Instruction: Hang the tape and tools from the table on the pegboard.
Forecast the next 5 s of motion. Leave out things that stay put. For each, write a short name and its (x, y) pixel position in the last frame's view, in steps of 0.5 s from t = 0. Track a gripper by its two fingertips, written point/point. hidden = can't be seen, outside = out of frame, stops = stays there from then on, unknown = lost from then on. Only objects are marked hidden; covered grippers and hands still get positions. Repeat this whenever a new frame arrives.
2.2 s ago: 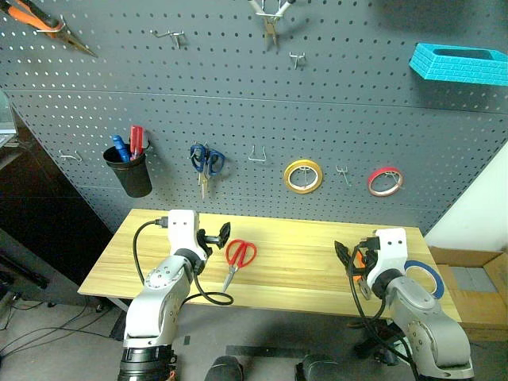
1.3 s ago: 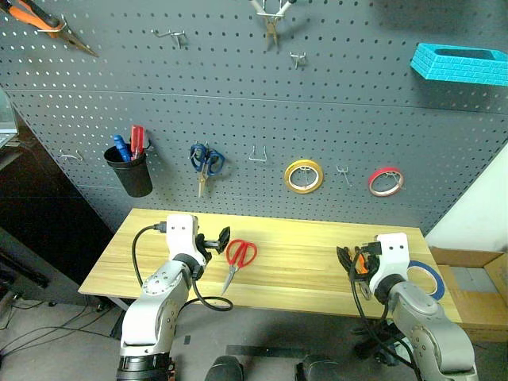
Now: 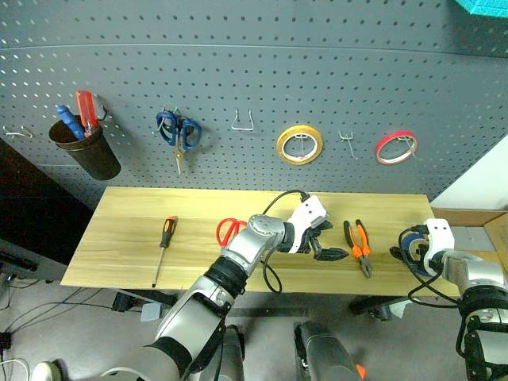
blue tape roll: (421, 253) (421, 251) (419, 238) (390, 210) (376, 152) (370, 158) (362, 157) (350, 154) (351, 153) (353, 152) (357, 152)
left gripper: (333, 225)/(349, 254) (330, 222)/(346, 251) (332, 217)/(347, 246) (287, 209)/(310, 236) (294, 204)/(319, 227) (291, 207)/(316, 229) (289, 217)/(315, 237) (281, 226)/(306, 247) (280, 226)/(304, 251) (279, 228)/(302, 253) (275, 232)/(299, 258)
right gripper: (391, 250)/(421, 242) (396, 245)/(414, 241) (401, 240)/(411, 237) (359, 225)/(369, 221) (344, 176)/(355, 167) (346, 185)/(362, 173) (345, 210)/(378, 188) (347, 218)/(380, 210) (349, 233)/(380, 230) (352, 241)/(375, 239) (353, 243)/(367, 241)

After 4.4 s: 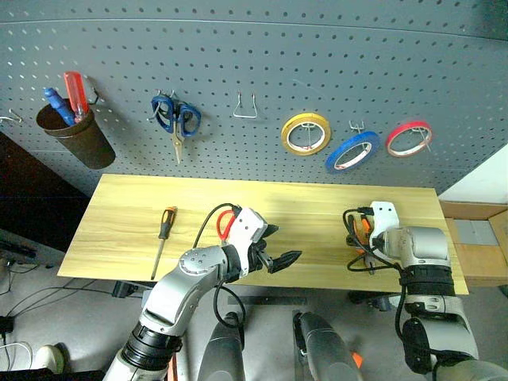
blue tape roll: (352, 152) (356, 152) (358, 151) (367, 150) (363, 150) (359, 151) (365, 152) (369, 152) (371, 153) (357, 149) (359, 150)
orange and black pliers: (364, 243) (366, 242) (333, 225) (298, 103) (284, 54) (259, 54) (252, 75) (262, 90) (268, 98) (258, 97) (261, 97)
left gripper: (279, 227)/(302, 252) (279, 231)/(302, 256) (260, 238)/(289, 264) (222, 186)/(262, 202) (218, 169)/(255, 179) (214, 166)/(250, 175) (213, 168)/(249, 178) (210, 172)/(245, 182) (195, 211)/(236, 216) (193, 240)/(234, 246) (200, 243)/(228, 247)
right gripper: (349, 240)/(375, 237) (361, 247)/(373, 245) (322, 229)/(341, 225) (280, 113)/(312, 99) (264, 55)/(303, 42) (239, 56)/(275, 42) (237, 79)/(269, 66) (237, 110)/(282, 92) (265, 217)/(291, 183) (285, 281)/(292, 234) (281, 283)/(288, 235)

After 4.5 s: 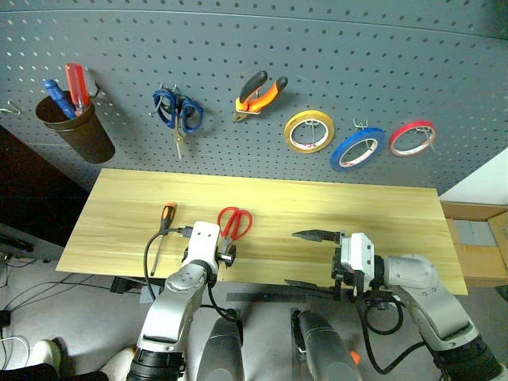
blue tape roll: (357, 149) (359, 150) (361, 150) (369, 152) (376, 154) (373, 153) stops
orange and black pliers: (258, 97) (261, 97) (263, 96) (268, 96) (275, 97) stops
red-handled scissors: (232, 231) (230, 230) (229, 228) (225, 213) (217, 178) (203, 154) (187, 127) (182, 136) (180, 146) (190, 219) (198, 264)
black and orange screwdriver: (163, 233) (165, 232) (167, 231) (169, 230) (173, 228) (173, 228) hidden hidden hidden hidden (172, 228)
left gripper: (193, 240)/(234, 246) (200, 243)/(228, 247) (208, 245)/(222, 247) (208, 233)/(217, 234) (202, 204)/(210, 206) (185, 191)/(195, 194) (171, 168)/(183, 170) (170, 176)/(181, 177) (178, 186)/(188, 187) (181, 198)/(187, 199) (180, 204)/(191, 204)
right gripper: (285, 281)/(292, 234) (281, 283)/(288, 235) (277, 284)/(284, 237) (275, 256)/(288, 214) (276, 194)/(307, 164) (282, 193)/(315, 162) (282, 186)/(318, 155) stops

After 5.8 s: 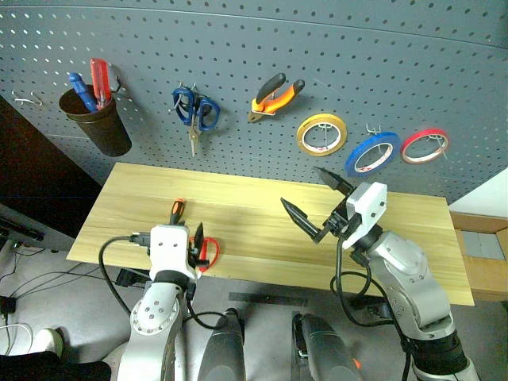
red-handled scissors: (198, 264) (198, 264) (198, 264) (198, 264) (198, 264) (198, 263) (197, 262) (199, 261) (200, 260) (175, 199) (179, 163)
left gripper: (171, 225)/(202, 222) (165, 260)/(206, 262) (160, 280)/(202, 285) (160, 280)/(201, 286) (163, 280)/(203, 288) (169, 279)/(208, 288) (176, 279)/(210, 288) (181, 281)/(202, 287) (186, 283)/(194, 286) (170, 221)/(178, 223) (177, 188)/(185, 189)
right gripper: (280, 198)/(314, 167) (281, 207)/(312, 177) (281, 211)/(311, 181) (285, 283)/(295, 234) (283, 309)/(284, 255) (280, 305)/(280, 253) (277, 300)/(280, 249) (277, 294)/(282, 245) (276, 289)/(284, 241) (271, 238)/(290, 194) (266, 205)/(291, 163)

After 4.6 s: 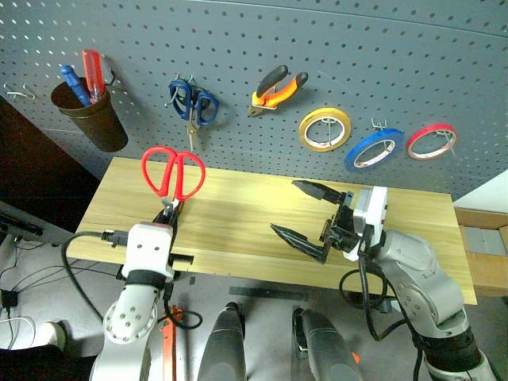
blue tape roll: (374, 150) (372, 150) (372, 150) (374, 150) (374, 149) (367, 149) (365, 149) (362, 147) (362, 145) (373, 149) (377, 152)
orange and black pliers: (275, 91) (273, 92) (274, 92) (274, 92) (272, 93) (269, 93) (268, 93) (262, 91) (257, 91) (270, 92) (280, 92)
red-handled scissors: (171, 184) (181, 158) (187, 138) (188, 126) (183, 123) (183, 124) (181, 123) (175, 122) (171, 125) (181, 123) (189, 121)
black and orange screwdriver: (170, 225) hidden hidden hidden hidden (168, 226) (167, 226) (164, 228) (159, 227) (118, 210) hidden
left gripper: (168, 205)/(177, 206) (179, 183)/(187, 185) (184, 164)/(193, 165) (183, 155)/(200, 158) (173, 161)/(209, 168) (158, 221)/(201, 223) (136, 208)/(175, 210) (148, 214)/(170, 217) (155, 214)/(166, 216) (97, 157)/(114, 157) (34, 0)/(55, 0)
right gripper: (270, 225)/(291, 182) (265, 200)/(291, 159) (262, 197)/(288, 156) (260, 195)/(287, 155) (260, 196)/(287, 155) (261, 189)/(291, 151) (233, 200)/(261, 176) (229, 205)/(256, 180) (221, 217)/(245, 184) (237, 153)/(275, 132) (227, 89)/(270, 78)

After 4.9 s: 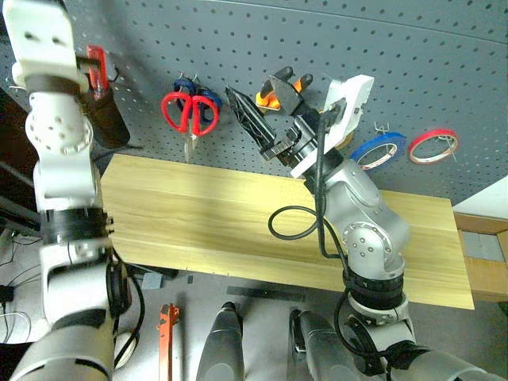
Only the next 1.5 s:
black and orange screwdriver: hidden hidden (79, 90) (94, 95)
left gripper: (33, 0)/(54, 0) (39, 1)/(59, 2) (12, 12)/(70, 9) (0, 6)/(89, 1)
right gripper: (226, 87)/(269, 75) (230, 97)/(272, 86) (235, 105)/(276, 95) (241, 123)/(280, 103)

